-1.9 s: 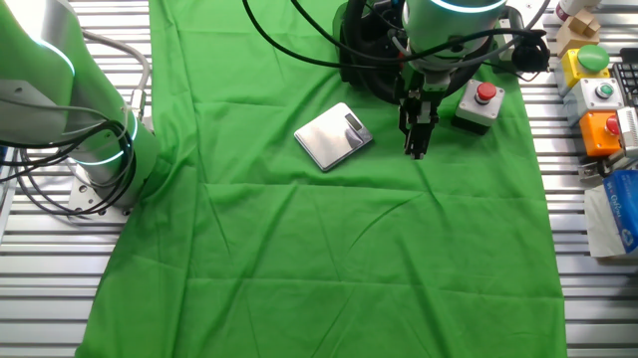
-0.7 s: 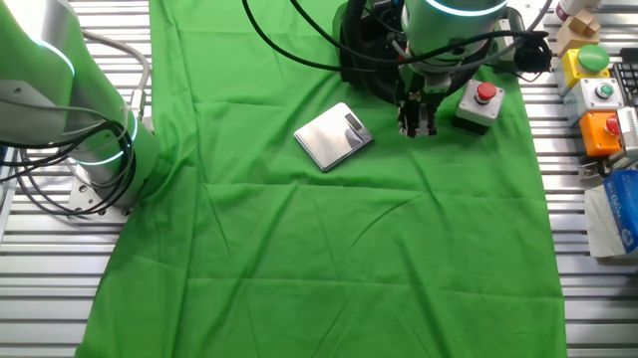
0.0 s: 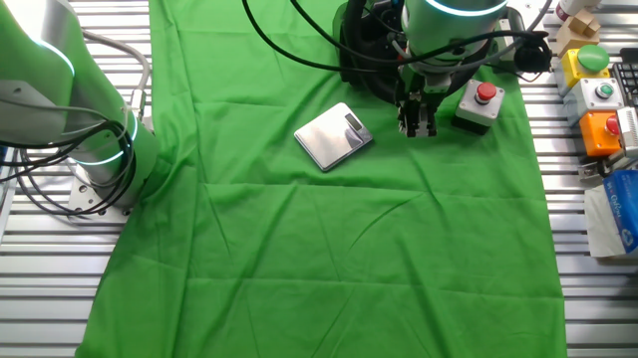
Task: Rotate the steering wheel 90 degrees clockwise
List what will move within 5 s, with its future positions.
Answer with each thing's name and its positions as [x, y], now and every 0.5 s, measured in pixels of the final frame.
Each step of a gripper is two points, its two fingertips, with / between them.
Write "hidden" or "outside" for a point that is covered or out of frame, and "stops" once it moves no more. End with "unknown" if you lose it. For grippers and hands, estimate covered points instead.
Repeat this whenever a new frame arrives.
gripper: [407, 129]/[407, 129] [407, 129]/[407, 129] [407, 129]/[407, 129] [407, 129]/[407, 129] [407, 129]/[407, 129] [406, 129]/[406, 129] [406, 129]/[406, 129] [405, 128]/[405, 128] [406, 126]/[406, 126] [408, 118]/[408, 118] [401, 93]/[401, 93]

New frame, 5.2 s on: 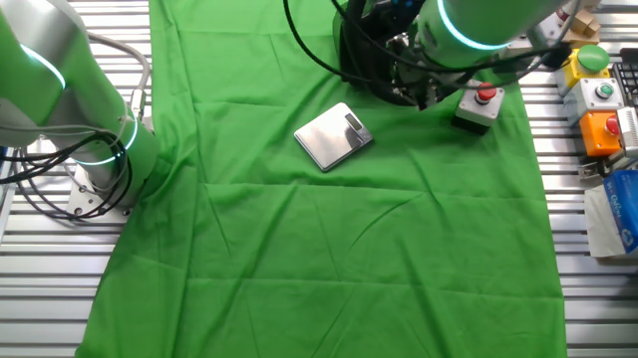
gripper: [398, 88]/[398, 88] [396, 76]/[396, 76] [389, 69]/[389, 69] [387, 64]/[387, 64] [386, 61]/[386, 61] [386, 56]/[386, 56] outside [386, 50]/[386, 50] [386, 45]/[386, 45] [385, 36]/[385, 36] [386, 38]/[386, 38]

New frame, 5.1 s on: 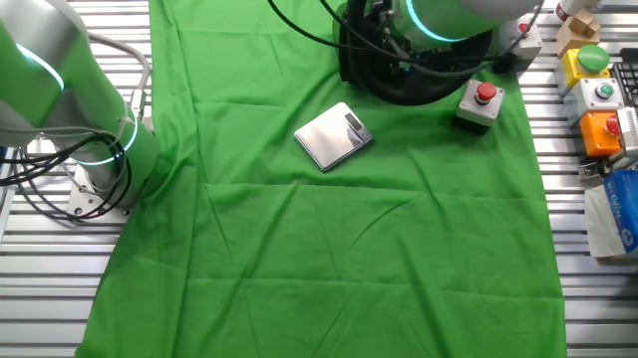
gripper: [387, 39]/[387, 39] [388, 48]/[388, 48] [386, 56]/[386, 56] [386, 59]/[386, 59] [380, 58]/[380, 58] [375, 55]/[375, 55] [374, 51]/[374, 51] [374, 46]/[374, 46] [375, 41]/[375, 41] [377, 39]/[377, 39] [379, 33]/[379, 33]

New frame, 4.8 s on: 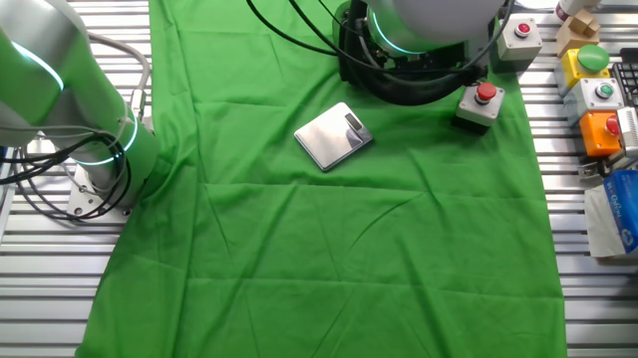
gripper: [378, 36]/[378, 36] [381, 30]/[381, 30] [382, 29]/[382, 29] [384, 36]/[384, 36] [382, 41]/[382, 41] [378, 49]/[378, 49] [376, 44]/[376, 44] [378, 39]/[378, 39] [384, 29]/[384, 29] [387, 23]/[387, 23] [389, 27]/[389, 27]

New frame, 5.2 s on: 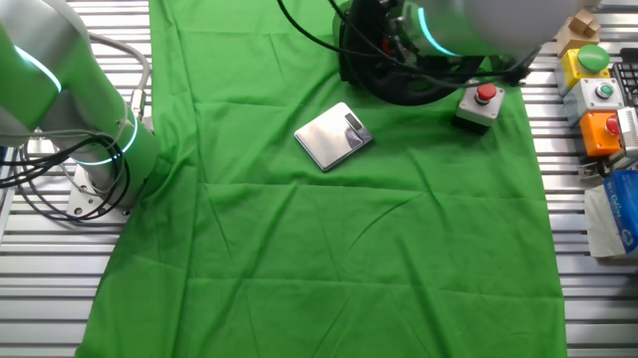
gripper: [391, 31]/[391, 31] [391, 37]/[391, 37] [390, 40]/[390, 40] [383, 43]/[383, 43] [377, 39]/[377, 39] [375, 34]/[375, 34] stops

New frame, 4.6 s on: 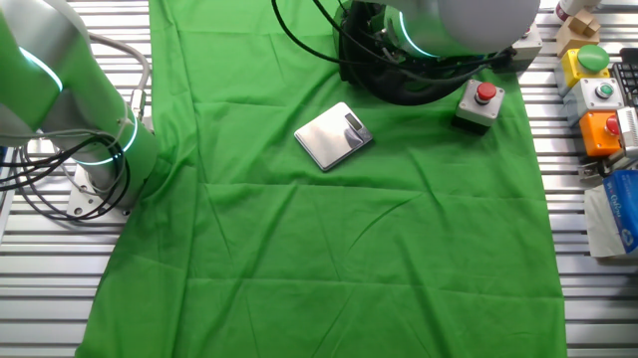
gripper: [374, 33]/[374, 33] [373, 33]/[373, 33] [372, 32]/[372, 32] [373, 32]/[373, 32] [372, 32]/[372, 32] [374, 25]/[374, 25] [377, 19]/[377, 19] stops

